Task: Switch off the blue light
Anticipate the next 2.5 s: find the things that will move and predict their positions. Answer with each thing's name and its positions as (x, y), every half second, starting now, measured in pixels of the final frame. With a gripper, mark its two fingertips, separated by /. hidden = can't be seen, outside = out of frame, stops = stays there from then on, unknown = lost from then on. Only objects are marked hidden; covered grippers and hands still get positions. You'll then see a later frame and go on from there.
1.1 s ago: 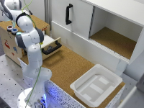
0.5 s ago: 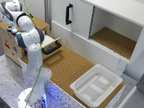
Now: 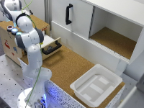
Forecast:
gripper: (15, 22)/(15, 22) (18, 18)/(14, 19) (20, 17)/(12, 20) (22, 18)/(14, 20) (29, 19)/(20, 19) (33, 20)/(25, 19)

